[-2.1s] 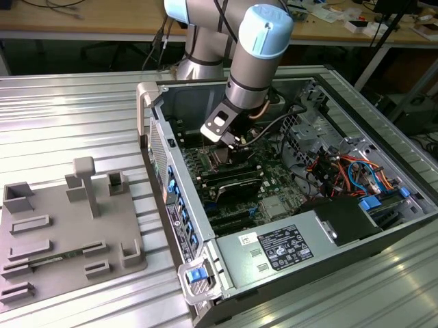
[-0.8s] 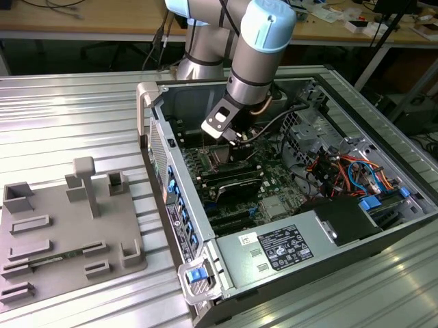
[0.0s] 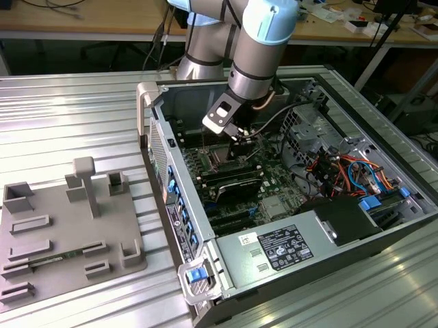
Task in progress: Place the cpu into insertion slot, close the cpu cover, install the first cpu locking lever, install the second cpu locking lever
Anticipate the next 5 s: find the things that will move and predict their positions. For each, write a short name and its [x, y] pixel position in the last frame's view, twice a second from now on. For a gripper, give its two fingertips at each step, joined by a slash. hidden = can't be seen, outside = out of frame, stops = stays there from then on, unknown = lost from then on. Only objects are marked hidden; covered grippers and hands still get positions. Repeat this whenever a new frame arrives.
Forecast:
gripper: [234, 156]/[225, 138] [232, 149]/[229, 141] [231, 145]/[231, 145] [231, 145]/[231, 144] [231, 145]/[231, 144] [231, 144]/[231, 144] [231, 144]/[231, 144] [231, 144]/[231, 144] [231, 142]/[231, 142] [232, 141]/[232, 141] [235, 141]/[235, 141]

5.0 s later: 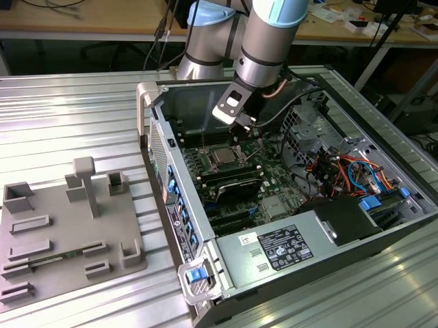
gripper: [235, 141]/[235, 141] [236, 140]/[236, 139] [237, 139]/[237, 139] [243, 138]/[242, 138] [244, 137]/[244, 137] [245, 136]/[245, 136] [246, 133]/[246, 133] [250, 132]/[250, 132] [255, 132]/[255, 131] [259, 130]/[259, 130] [265, 129]/[264, 128]

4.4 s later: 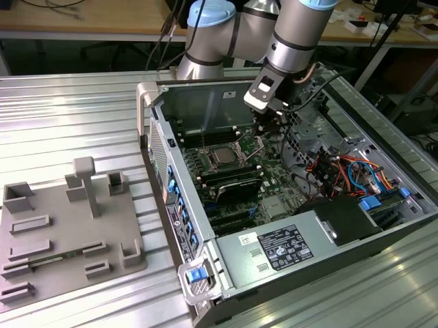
gripper: [259, 131]/[258, 130] [264, 129]/[264, 129] [268, 128]/[268, 128] [271, 129]/[271, 129] [270, 131]/[270, 131] [270, 132]/[269, 132] [267, 133]/[267, 132] [265, 133]/[265, 133] [264, 133]/[264, 133] [262, 133]/[262, 133] [260, 134]/[260, 133]

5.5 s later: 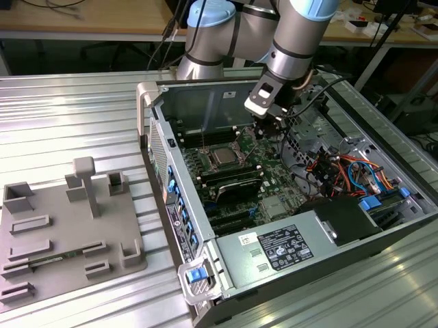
metal CPU socket cover: [246, 143] [245, 143] [243, 142] [240, 142] [229, 151] [225, 154] stops
gripper: [259, 134]/[259, 134] [257, 134]/[257, 134] [254, 135]/[254, 134] [252, 135]/[251, 135] [249, 135]/[249, 135] [247, 136]/[247, 135] [244, 137]/[244, 136] [241, 137]/[241, 137] stops

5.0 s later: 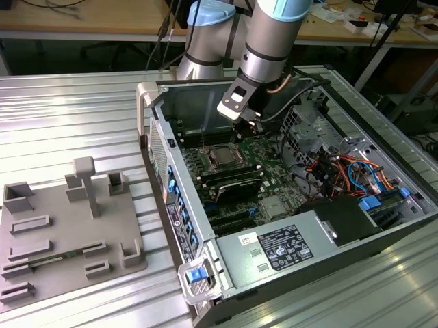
gripper: [239, 138]/[238, 138] [237, 138]/[237, 138] [232, 140]/[232, 140] [228, 141]/[228, 141] [225, 142]/[225, 142] [222, 145]/[221, 145] [220, 147]/[220, 147] stops

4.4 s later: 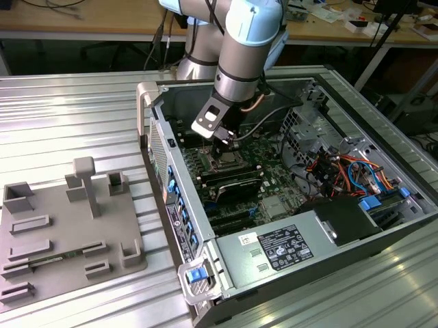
gripper: [219, 152]/[219, 151] [219, 151]/[219, 151] [221, 149]/[221, 149] [227, 148]/[227, 148] [227, 148]/[227, 148] [227, 148]/[227, 148] [227, 148]/[227, 148] [230, 139]/[230, 139] stops

